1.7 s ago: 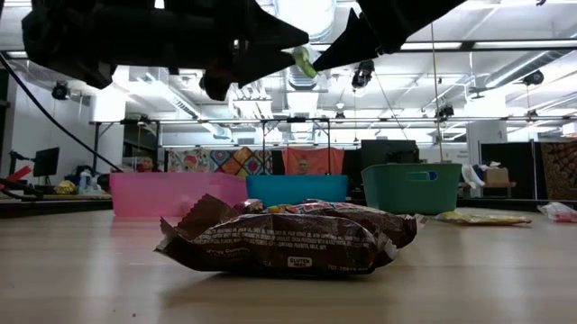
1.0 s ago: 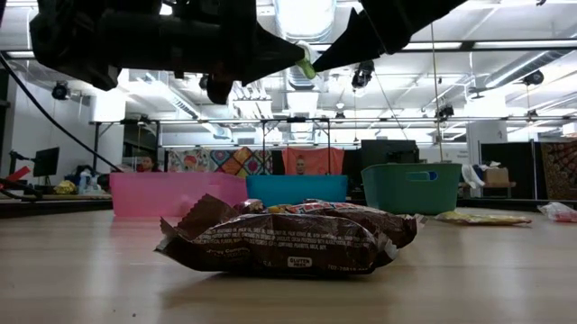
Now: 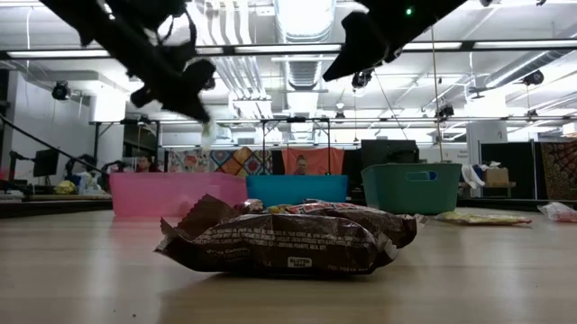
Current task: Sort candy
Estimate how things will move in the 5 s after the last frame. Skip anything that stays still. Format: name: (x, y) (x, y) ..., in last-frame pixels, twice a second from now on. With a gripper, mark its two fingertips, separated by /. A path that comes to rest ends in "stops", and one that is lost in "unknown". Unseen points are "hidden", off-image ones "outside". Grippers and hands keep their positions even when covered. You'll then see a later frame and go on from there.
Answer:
yellow Sour Patch candy packet: (482, 218) (482, 218) (482, 218) (482, 218) (482, 218) (482, 218) (482, 218) (482, 218) (457, 182) (416, 124) (377, 65)
robot's left gripper: (206, 121)/(206, 121) (191, 163)/(191, 163) (191, 174)/(196, 176) (198, 160)/(206, 162) (221, 145)/(220, 143) (243, 89)/(243, 83) (254, 78)/(255, 71) (254, 80)/(254, 73) (256, 88)/(256, 81) (265, 88)/(265, 80) (298, 57)/(291, 44)
robot's right gripper: (326, 80)/(332, 79) (340, 103)/(346, 101) (349, 114)/(356, 115) (366, 128)/(370, 133) (460, 162)/(466, 166) (511, 163)/(510, 167) (479, 188)/(466, 190) (494, 225)/(480, 222) (495, 237)/(489, 235) (449, 174)/(448, 174) (388, 36)/(387, 36)

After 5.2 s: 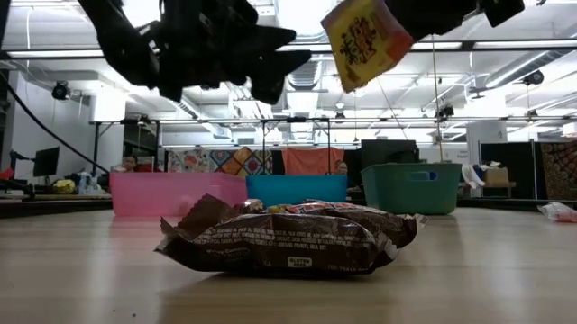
yellow Sour Patch candy packet: (365, 41) (350, 36) (341, 49) (325, 73) (301, 122) (261, 169) (259, 170) (267, 179) (272, 182) stops
robot's left gripper: (307, 54)/(294, 38) (322, 57)/(307, 40) (330, 47)/(318, 34) (325, 62)/(325, 61) (310, 102)/(310, 102) (277, 163)/(277, 163) (275, 165)/(275, 165) (281, 174)/(282, 173) (287, 158)/(289, 155) (269, 166)/(270, 165) (277, 170)/(278, 170)
robot's right gripper: (380, 11)/(380, 12) (364, 9)/(363, 9) (352, 29)/(352, 30) (340, 68)/(340, 68) (369, 81)/(372, 83) (368, 99)/(372, 100) (376, 112)/(379, 112) (376, 111)/(380, 113) stops

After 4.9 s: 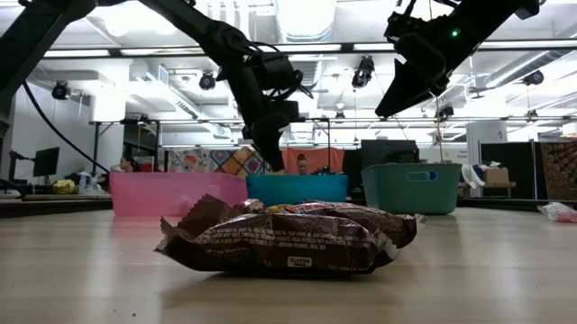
brown wrapped chocolate bar: (248, 210) (248, 210) (248, 210) (248, 210) (248, 210) (248, 210) (248, 211) (248, 211) (284, 160) (304, 136) (311, 130)
robot's left gripper: (277, 168)/(277, 168) (279, 172)/(279, 172) (279, 173)/(279, 173) (263, 116)/(263, 116) (243, 141)/(237, 140) (251, 187)/(239, 191) (255, 209)/(240, 217) (249, 212)/(244, 215) (287, 157)/(285, 158) (305, 134)/(304, 134) (313, 131)/(313, 130)
robot's right gripper: (379, 114)/(383, 116) (379, 115)/(383, 116) (379, 115)/(383, 116) (379, 115)/(384, 116) (383, 117)/(386, 119) (384, 116)/(387, 118) (383, 115)/(386, 117) (383, 115)/(386, 117) (362, 106)/(359, 107) (334, 126)/(332, 122) (327, 122)/(326, 118)

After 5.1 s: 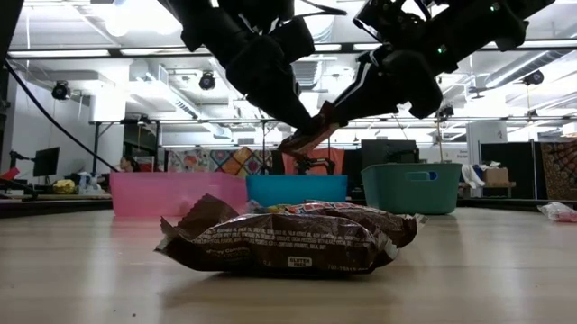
brown wrapped chocolate bar: (312, 130) (309, 132) (367, 182) (401, 212) (400, 212) (397, 209) (387, 178) (380, 119) (398, 152) (401, 166) hidden
robot's left gripper: (314, 130)/(313, 129) (314, 129)/(312, 127) (303, 129)/(298, 126) (293, 139)/(287, 136) (281, 146)/(275, 141) (273, 79)/(266, 69) (242, 75)/(239, 65) (241, 78)/(240, 68) (240, 80)/(239, 70) (240, 80)/(239, 70) (231, 91)/(231, 81)
robot's right gripper: (327, 121)/(326, 118) (327, 117)/(327, 117) (342, 105)/(342, 105) (388, 148)/(387, 148) (408, 201)/(400, 195) (404, 225)/(399, 221) (396, 187)/(394, 187) (386, 114)/(385, 114) (411, 160)/(411, 159) (406, 166)/(406, 164) (401, 160)/(401, 158)

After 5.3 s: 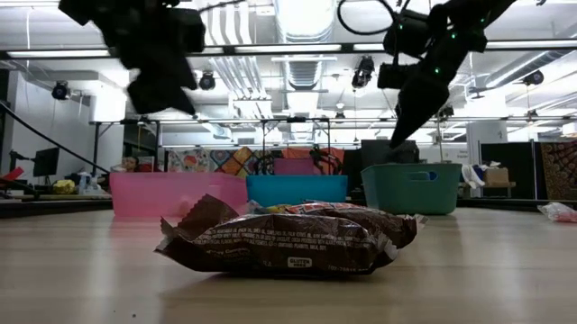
brown wrapped chocolate bar: hidden hidden hidden hidden hidden hidden (25, 68) (190, 45) (260, 42) (295, 45) (315, 47)
robot's left gripper: (192, 110)/(193, 90) outside/(1, 101) outside outside outside outside outside (213, 22)/(214, 19) (280, 33)/(284, 30) (300, 33)/(305, 30) (311, 34)/(315, 31)
robot's right gripper: (392, 144)/(391, 146) (395, 121)/(392, 125) (419, 103)/(415, 112) (434, 79)/(429, 92) (432, 78)/(428, 91) (430, 81)/(427, 93) (419, 86)/(414, 96) (355, 50)/(351, 63) (316, 54)/(319, 61) (306, 55)/(313, 64) (306, 55)/(308, 57)

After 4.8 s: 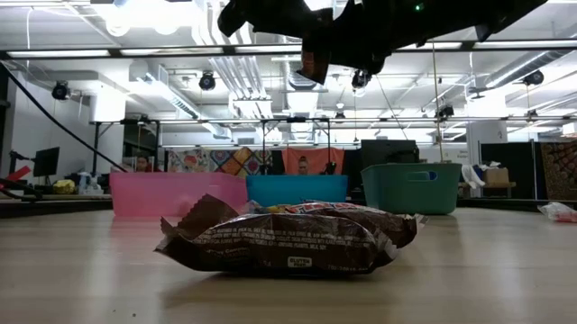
brown wrapped chocolate bar: (316, 47) (320, 52) (353, 86) (406, 146) (420, 154) hidden hidden hidden hidden hidden hidden
robot's left gripper: (311, 34)/(316, 31) (306, 37)/(315, 32) (278, 38)/(290, 30) (243, 61)/(248, 54) (224, 102)/(217, 100) (231, 103)/(225, 99) (253, 99)/(248, 95) (278, 139)/(279, 142) (285, 190)/(289, 202) (280, 192)/(285, 204) (280, 193)/(284, 204)
robot's right gripper: (304, 50)/(309, 59) (307, 59)/(308, 61) (340, 92)/(341, 93) (409, 155)/(410, 154) (422, 162)/(422, 162) (421, 163)/(422, 161) (413, 150)/(416, 149) (400, 114)/(402, 116) stops

